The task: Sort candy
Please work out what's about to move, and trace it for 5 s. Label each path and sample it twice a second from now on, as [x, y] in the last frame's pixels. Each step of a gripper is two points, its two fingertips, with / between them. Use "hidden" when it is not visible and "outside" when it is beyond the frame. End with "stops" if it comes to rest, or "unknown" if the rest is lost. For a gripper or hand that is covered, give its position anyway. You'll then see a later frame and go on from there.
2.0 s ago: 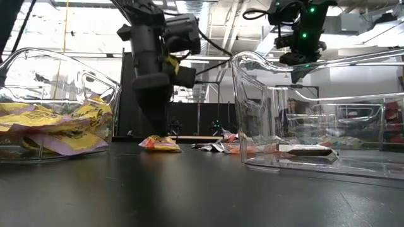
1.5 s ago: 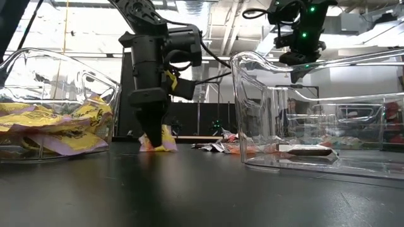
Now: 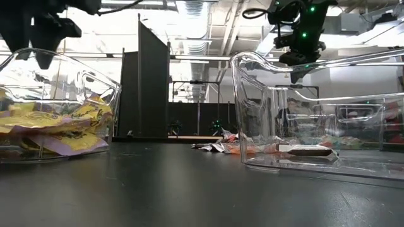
red candy in clear wrapper: [231, 137] [231, 137] [231, 137] [231, 137] [231, 137] [231, 138] [232, 139] [229, 122] [262, 79] [313, 79] [325, 124]
robot's left gripper: [40, 68]/[15, 59] [120, 53]/[112, 55] [155, 70]/[154, 74] [159, 80]/[161, 83] [153, 80]/[153, 86] [147, 84]/[148, 90] [147, 84]/[148, 90] [147, 84]/[148, 90] [145, 89]/[146, 96] [150, 87]/[152, 94] [193, 72]/[195, 71]
robot's right gripper: [293, 83]/[301, 77] [275, 77]/[280, 75] [268, 89]/[269, 89] [247, 116]/[248, 116] [236, 127]/[238, 128] [224, 124]/[228, 126] [222, 143]/[227, 144] [219, 128]/[220, 129] [244, 69]/[244, 70] [315, 85]/[316, 84] [303, 93]/[315, 89]

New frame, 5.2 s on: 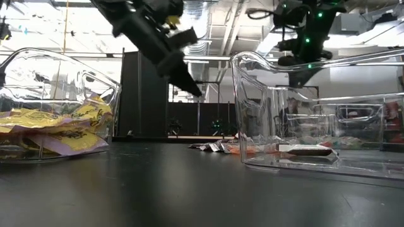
robot's left gripper: [199, 93]/[200, 96] [205, 123]/[201, 128] [201, 136]/[195, 136] [201, 148]/[196, 150] [197, 150]/[193, 151] [198, 149]/[197, 150] [196, 150]/[194, 150] [196, 150]/[195, 150] [199, 144]/[198, 145] stops
robot's right gripper: [290, 89]/[301, 85] [274, 80]/[283, 78] [271, 81]/[280, 78] stops

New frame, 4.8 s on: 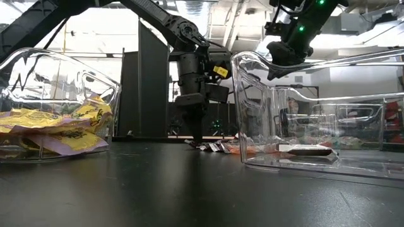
brown chocolate bar: [200, 145] [199, 145] [199, 145] [198, 145] [198, 145] [200, 145] [202, 146] [205, 134] [209, 115] [212, 89] [212, 41]
robot's left gripper: [197, 143]/[197, 143] [197, 143]/[197, 143] [197, 136]/[197, 136] [185, 140]/[181, 141] [185, 148]/[180, 150] [189, 148]/[187, 149] [189, 149]/[189, 149] [188, 148]/[188, 148] [192, 132]/[192, 132] [195, 83]/[195, 83] [188, 51]/[188, 51]

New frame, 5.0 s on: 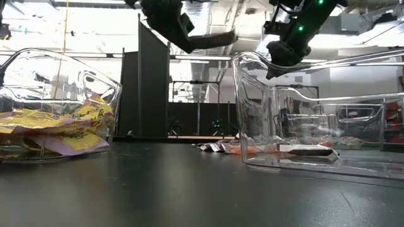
brown chocolate bar: [212, 41] [273, 33] [301, 150] [288, 154] [284, 154] stops
clear plastic bin: [323, 115] [323, 115] [323, 115] [314, 116] stops
brown and silver chocolate bar: [307, 151] [307, 151] [307, 151] [294, 150] [291, 149] stops
robot's left gripper: [188, 51]/[188, 51] [246, 57]/[246, 57] [260, 70]/[256, 67] [218, 68]/[218, 68] [208, 116]/[209, 120] [207, 131]/[209, 134] [203, 144]/[205, 146] [205, 150]/[207, 152] [206, 145]/[207, 146] [210, 110]/[210, 110] [202, 143]/[203, 148]
robot's right gripper: [267, 78]/[275, 75] [264, 76]/[273, 74] [265, 77]/[274, 74] [264, 76]/[273, 74] [264, 76]/[273, 74] [264, 76]/[272, 74] [261, 73]/[270, 72] stops

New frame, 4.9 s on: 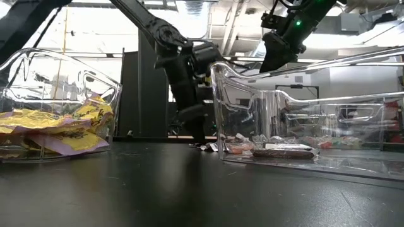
brown chocolate bar: [204, 145] [204, 144] [204, 143] [229, 142] [260, 140] [291, 139] [300, 149] stops
brown chocolate bar: [214, 147] [214, 147] [214, 147] [214, 147] [214, 147] [214, 147] [214, 147] [214, 147] [214, 147] [217, 144] [223, 123]
robot's left gripper: [202, 141]/[203, 145] [202, 147]/[203, 150] [203, 148]/[203, 149] [208, 126]/[208, 126] [229, 76]/[228, 75] [262, 66]/[257, 62] [239, 78]/[239, 78] [204, 119]/[205, 119] [210, 145]/[212, 145] [213, 151]/[215, 151] [217, 131]/[217, 131]

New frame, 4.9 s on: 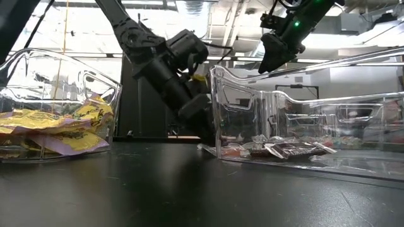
brown chocolate bar: [300, 150] [300, 150] [300, 150] [310, 154] [312, 155] stops
brown chocolate bar: [220, 141] [234, 52] [276, 79] [292, 136] [295, 148] stops
brown chocolate bar: [231, 142] [231, 142] [231, 142] [231, 142] [231, 142] [231, 142] [234, 138] [240, 92] [265, 42] [262, 84] [244, 147]
robot's left gripper: [215, 144]/[215, 144] [234, 51]/[234, 51] [261, 63]/[257, 57] [230, 72]/[237, 70] [225, 132]/[232, 130] [226, 148]/[235, 149] [229, 149]/[229, 149] [234, 89]/[234, 89] [247, 54]/[247, 54] [257, 44]/[247, 30] [204, 92]/[199, 95]

